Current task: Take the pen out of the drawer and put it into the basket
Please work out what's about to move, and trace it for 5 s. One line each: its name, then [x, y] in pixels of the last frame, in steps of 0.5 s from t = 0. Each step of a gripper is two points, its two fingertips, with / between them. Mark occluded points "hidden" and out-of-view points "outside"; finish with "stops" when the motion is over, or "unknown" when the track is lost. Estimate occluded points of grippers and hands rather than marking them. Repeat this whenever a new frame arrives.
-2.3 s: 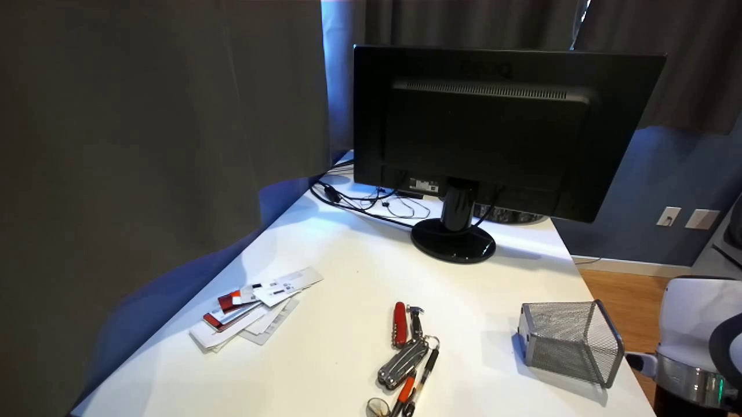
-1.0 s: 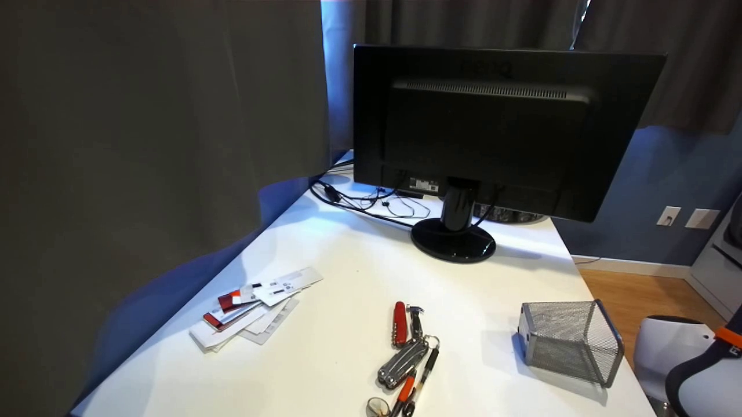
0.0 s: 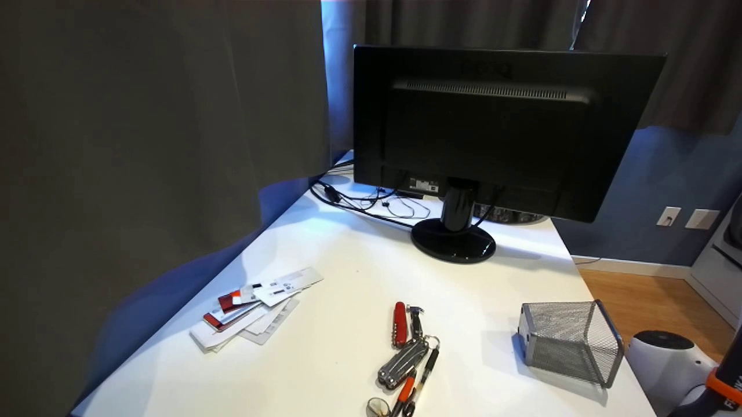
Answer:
green pen: hidden hidden hidden hidden hidden hidden hidden hidden hidden [686, 358] [658, 312]
gripper: outside outside outside outside outside outside outside outside [678, 401]/[677, 404] [653, 324]/[651, 327] [625, 285]/[623, 288]

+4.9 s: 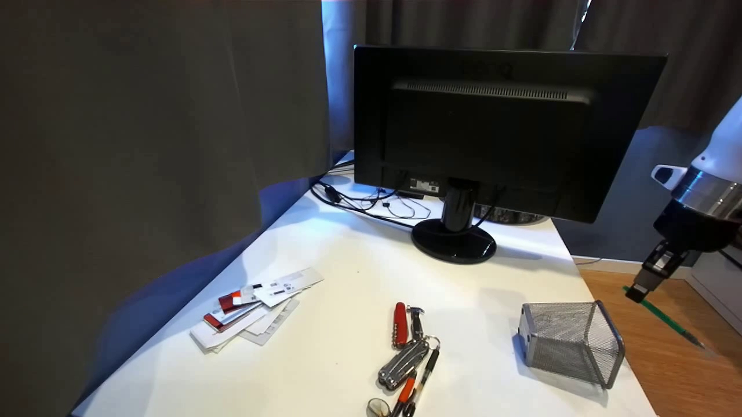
green pen: [668, 321] [630, 291] [596, 294] [583, 301] stops
gripper: [634, 294]/[632, 296] [602, 267]/[600, 269] [574, 276]/[571, 277] [560, 280]/[557, 282] [571, 278]/[556, 285] [602, 267]/[577, 277] [604, 267]/[577, 274] [603, 274]/[571, 262] [608, 298]/[576, 278] [616, 317]/[585, 289] [609, 333]/[579, 298]

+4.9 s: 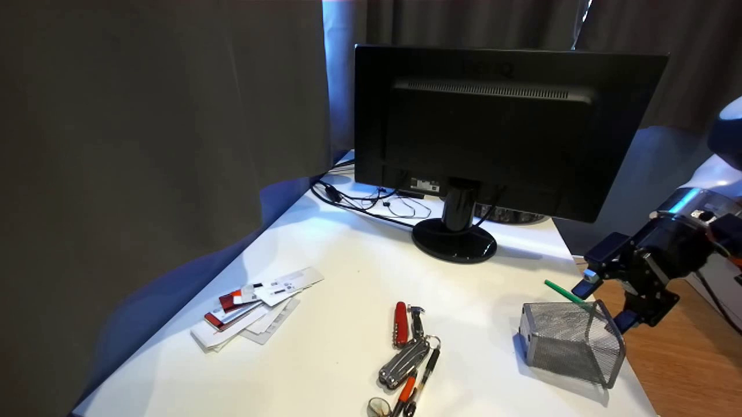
gray wire mesh basket: [568, 341] [568, 341] [557, 335] [558, 325] [578, 311] [586, 306] [575, 312] [565, 315] [559, 316] stops
gripper: [612, 333]/[580, 300] [596, 326]/[573, 297] [579, 316]/[572, 308] [573, 303]/[571, 301] [595, 291]/[592, 290] [600, 289]/[598, 290] [585, 296]/[584, 298] [573, 300]/[572, 303] [569, 281]/[562, 302] [576, 232]/[562, 257] [602, 230]/[588, 253]

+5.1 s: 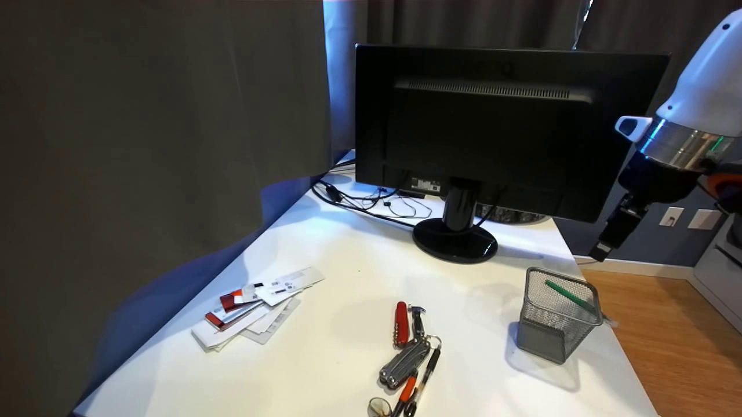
green pen: [581, 302] [581, 302] [581, 302] [581, 302] [581, 302] [581, 300] [585, 293] [599, 274] [605, 260] [593, 241] [573, 246]
gripper: [608, 234]/[594, 257] [602, 245]/[590, 267] [592, 258]/[579, 279] [578, 266]/[563, 286] [566, 274]/[551, 291] [553, 280]/[546, 288] [551, 275]/[549, 277] [564, 254]/[562, 256] [565, 235]/[564, 237] [557, 210]/[558, 212] [541, 215]/[541, 217]

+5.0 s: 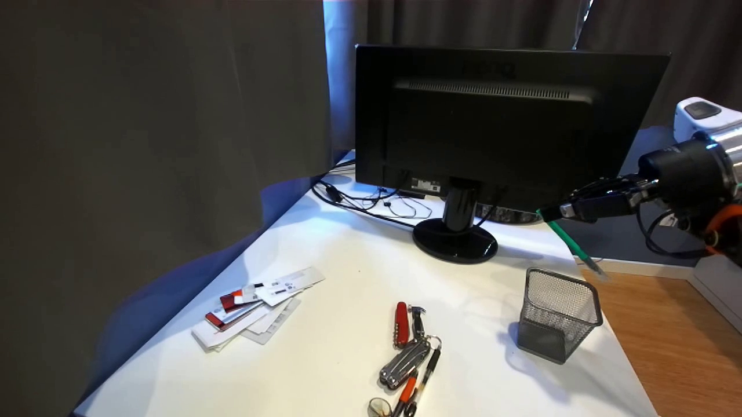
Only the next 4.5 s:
green pen: [573, 246] [549, 262] [547, 280] [546, 298] [546, 316] stops
gripper: [541, 215]/[541, 217] [515, 230]/[515, 232] [508, 236]/[508, 238] [510, 238]/[510, 244] [518, 226]/[519, 240] [534, 214]/[536, 232] [557, 221]/[558, 239] [578, 222]/[578, 238] [593, 217]/[592, 232] [609, 216]/[609, 230]

